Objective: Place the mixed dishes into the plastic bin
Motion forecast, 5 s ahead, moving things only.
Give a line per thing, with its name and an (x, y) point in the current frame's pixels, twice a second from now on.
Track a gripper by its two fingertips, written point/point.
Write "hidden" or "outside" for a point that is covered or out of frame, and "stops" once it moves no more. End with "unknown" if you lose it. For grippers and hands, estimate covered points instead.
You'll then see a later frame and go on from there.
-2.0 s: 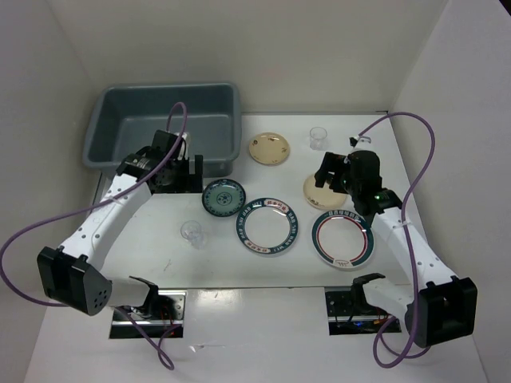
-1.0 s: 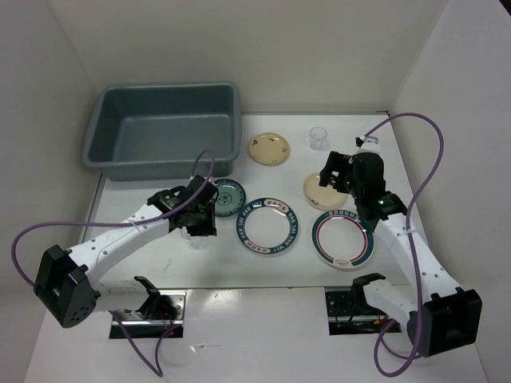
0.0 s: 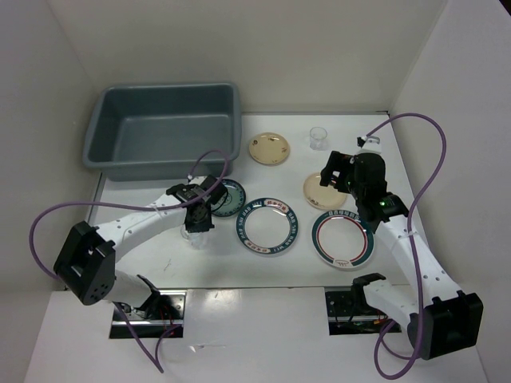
clear plastic cup: (192, 233) (204, 232) (240, 141) hidden hidden (226, 147) stops
robot's left gripper: (200, 230)/(201, 230) (215, 230)/(215, 230) (241, 137)/(241, 137) (213, 114)/(213, 114) (227, 143)/(227, 143) (222, 138)/(231, 138) (215, 108)/(228, 108) (169, 125)/(184, 121) (177, 156)/(194, 152) (173, 155)/(191, 151) (170, 155)/(189, 151)
robot's right gripper: (323, 171)/(349, 177) (323, 171)/(350, 176) (323, 171)/(349, 176) (323, 171)/(349, 176) (322, 173)/(348, 178) (321, 173)/(347, 178) (323, 172)/(349, 178) (335, 157)/(351, 163) (329, 130)/(338, 134) (324, 133)/(331, 137) (324, 134)/(329, 136)

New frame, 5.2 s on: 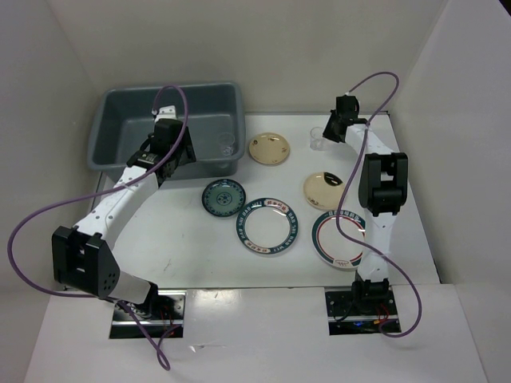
clear plastic cup: (318, 138) (300, 127) (260, 121) (226, 122) (228, 132) (228, 136) stops
robot's left gripper: (170, 156)/(189, 153) (169, 158)/(188, 155) (166, 164)/(185, 160) (160, 168)/(180, 165) (160, 170)/(179, 167) (159, 171)/(179, 167) (159, 171)/(179, 167) (159, 171)/(179, 167) (170, 172)/(187, 170) (196, 214)/(205, 209) (198, 216)/(203, 209)
robot's right gripper: (326, 136)/(328, 137) (309, 123)/(309, 123) (264, 88)/(264, 88) (234, 113)/(234, 113) (233, 124)/(233, 124) (232, 127)/(232, 127) (232, 127)/(232, 127) (227, 123)/(235, 120) (241, 103)/(262, 100) (269, 121)/(291, 118) (283, 114)/(306, 114)

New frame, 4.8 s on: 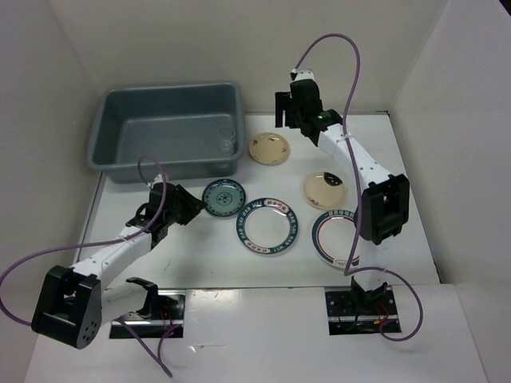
small blue patterned plate: (224, 198) (224, 198) (224, 198) (222, 198) (221, 197) (219, 193) (251, 183) (201, 120) (190, 129) (181, 141) (176, 147)
robot's left gripper: (199, 210)/(205, 204) (198, 216)/(202, 209) (201, 215)/(205, 208) (208, 209)/(210, 206) (210, 206)/(210, 206) (203, 204)/(203, 204) (231, 186)/(231, 186) (181, 129)/(181, 129) (162, 149)/(162, 149) (152, 149)/(158, 141) (168, 111)/(183, 100)
robot's right gripper: (279, 118)/(301, 117) (289, 114)/(313, 113) (290, 115)/(313, 114) (291, 114)/(314, 113) (292, 115)/(316, 114) stops

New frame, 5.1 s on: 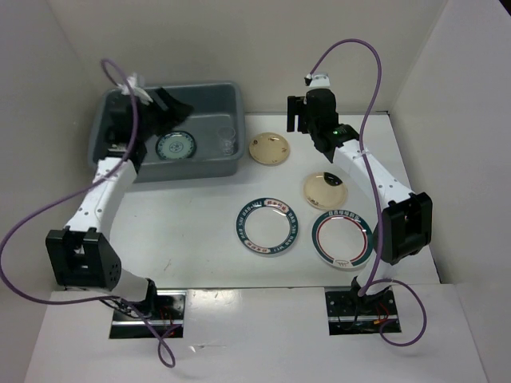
white plate with lettered green rim: (267, 226) (267, 226) (267, 226) (275, 225) (286, 194) (225, 107) (193, 123) (177, 135) (176, 138) stops
robot's left gripper: (177, 118)/(193, 109) (227, 214)/(245, 209) (237, 222)/(246, 219) (247, 222)/(247, 222) (258, 188)/(258, 188) (203, 110)/(203, 110) (155, 118)/(155, 118) (156, 137)/(156, 137) (155, 148)/(155, 147) (145, 154)/(156, 144) (212, 113)/(229, 106)
robot's right gripper: (292, 118)/(316, 117) (292, 118)/(316, 117) (292, 119)/(317, 117) (293, 119)/(317, 118) (302, 114)/(329, 114) (329, 96)/(359, 101) (337, 110)/(364, 115) (334, 111)/(361, 115) (335, 111)/(362, 116) (335, 111)/(362, 115) (331, 111)/(358, 115)

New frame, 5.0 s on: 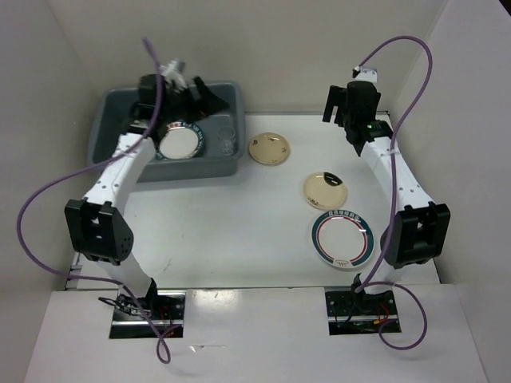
white plate with green and red rim: (343, 239) (343, 239) (343, 239) (343, 239) (344, 239) (321, 170) (189, 102) (170, 121) (175, 131) (177, 137) (177, 137)
robot's left gripper: (213, 113)/(229, 106) (275, 208)/(291, 207) (297, 234)/(307, 235) (313, 228)/(320, 228) (321, 230)/(321, 230) (296, 164)/(296, 164) (168, 109)/(168, 109) (154, 130)/(154, 130) (155, 138)/(159, 134) (145, 150)/(160, 139) (137, 99)/(158, 86)
robot's right gripper: (331, 111)/(358, 115) (348, 105)/(376, 114) (360, 104)/(389, 117) (361, 108)/(389, 120) (363, 107)/(391, 120) (397, 99)/(428, 119) (379, 114)/(409, 131) (361, 129)/(389, 142) (354, 138)/(381, 148) (353, 138)/(380, 148) (348, 146)/(366, 151)

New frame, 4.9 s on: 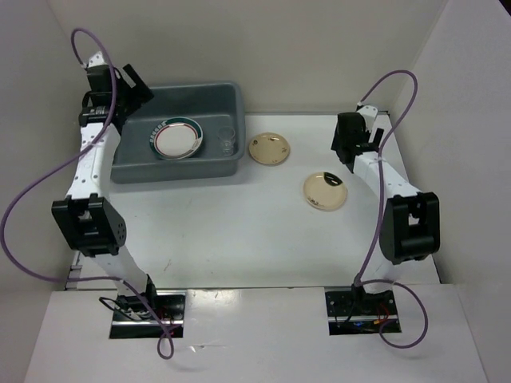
beige plate with black patch: (325, 191) (325, 191) (325, 191) (318, 196) (269, 223) (263, 227) (263, 227) (264, 226) (266, 225) (273, 209) (221, 135)
robot's left gripper: (130, 106)/(151, 91) (214, 139)/(233, 132) (229, 158)/(248, 153) (229, 163)/(248, 158) (245, 182)/(263, 181) (219, 222)/(235, 220) (231, 225)/(243, 221) (237, 223)/(245, 220) (245, 224)/(247, 223) (252, 209)/(252, 209) (220, 124)/(220, 124)
robot's right gripper: (346, 144)/(370, 151) (357, 159)/(357, 159) (347, 180)/(347, 180) (337, 184)/(337, 184) (291, 207)/(291, 207) (290, 169)/(302, 171) (300, 158)/(315, 163) (300, 147)/(316, 152) (299, 142)/(313, 147) (300, 139)/(316, 145) (334, 101)/(354, 112)

